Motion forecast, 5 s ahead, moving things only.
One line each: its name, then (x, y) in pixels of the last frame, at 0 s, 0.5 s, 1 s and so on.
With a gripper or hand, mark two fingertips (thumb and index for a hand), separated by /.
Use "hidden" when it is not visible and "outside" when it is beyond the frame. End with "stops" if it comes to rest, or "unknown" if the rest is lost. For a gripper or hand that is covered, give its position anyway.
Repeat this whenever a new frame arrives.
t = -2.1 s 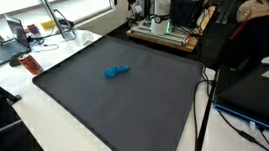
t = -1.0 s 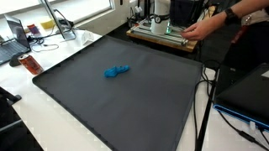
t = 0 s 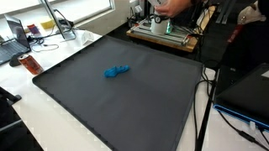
white plastic dough scraper: (157, 0) (160, 1) (161, 3) (155, 0) (150, 0) (148, 0) (148, 0) (148, 2) (148, 6) (141, 15) (130, 38)
human hand: (155, 7)/(156, 11) (157, 7)/(158, 11) (161, 8)/(156, 11) (239, 39)/(236, 44) outside outside outside outside outside outside outside
gripper: outside outside outside outside outside outside outside outside outside (140, 13)/(141, 13) (123, 37)/(124, 37)

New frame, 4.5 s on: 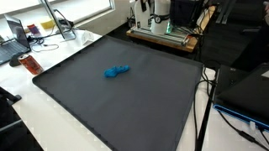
white plastic dough scraper: (142, 13) (131, 37) (120, 60) (119, 66) (119, 71) (119, 75) (121, 74) (122, 73) (120, 70) (113, 64) (108, 60)
gripper: (142, 12)/(143, 12) (124, 36)/(125, 36) (121, 57)/(121, 57) (120, 66)/(120, 66) (120, 67)/(120, 67) (117, 74)/(117, 74) (119, 74)/(119, 75) (123, 71)/(123, 72) (122, 69)/(122, 69) (113, 62)/(113, 62) (107, 58)/(107, 58)

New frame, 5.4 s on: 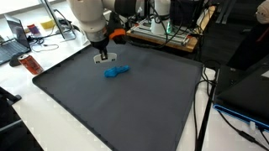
white plastic dough scraper: (105, 58) (109, 57) (111, 57) (112, 56) (113, 55) (114, 52) (111, 47) (108, 47) (107, 52) (106, 52) (105, 55)
gripper: (105, 57)/(105, 58) (109, 57)/(109, 57) (110, 57)/(110, 57) (111, 54)/(111, 54) (113, 56)/(113, 56) (115, 53)/(115, 54) (113, 48)/(113, 48) (112, 47)/(112, 48) (111, 53)/(111, 53) (109, 52)/(109, 53) (108, 54)/(108, 54)

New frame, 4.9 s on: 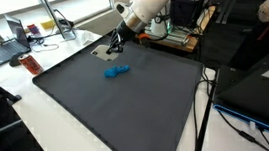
white plastic dough scraper: (105, 53) (105, 58) (113, 60) (121, 63) (125, 62) (125, 58) (124, 54) (123, 58) (121, 65) (119, 71) (119, 74)
gripper: (108, 53)/(108, 54) (109, 57)/(109, 58) (118, 62)/(119, 62) (125, 62)/(125, 63) (131, 62)/(131, 62) (137, 60)/(138, 61) (127, 51)/(127, 51) (121, 54)/(121, 55) (120, 63)/(120, 63) (118, 69)/(118, 69) (118, 72)/(118, 72)

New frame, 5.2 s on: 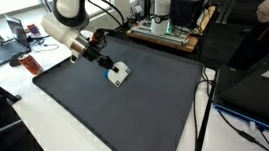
white plastic dough scraper: (119, 74) (118, 73) (116, 70) (117, 62) (119, 57) (122, 53) (124, 49) stops
gripper: (118, 71)/(118, 71) (117, 70)/(117, 70) (116, 67)/(116, 66) (116, 60)/(116, 59) (119, 54)/(120, 54) (121, 50)/(121, 49) (124, 45)/(124, 45) (123, 45)/(123, 45) (120, 47)/(120, 47) (121, 48)/(121, 49) (123, 48)/(124, 48)

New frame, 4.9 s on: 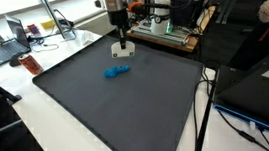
white plastic dough scraper: (123, 49) (126, 50) (124, 53) (120, 57) (117, 60) (116, 63) (116, 64) (116, 66) stops
gripper: (123, 48)/(123, 48) (126, 49)/(126, 49) (123, 51)/(123, 52) (120, 55)/(119, 56) (117, 59)/(116, 59) (116, 61)/(116, 61) (116, 63)/(116, 63) (116, 64)/(115, 65) (116, 65)/(115, 65) stops

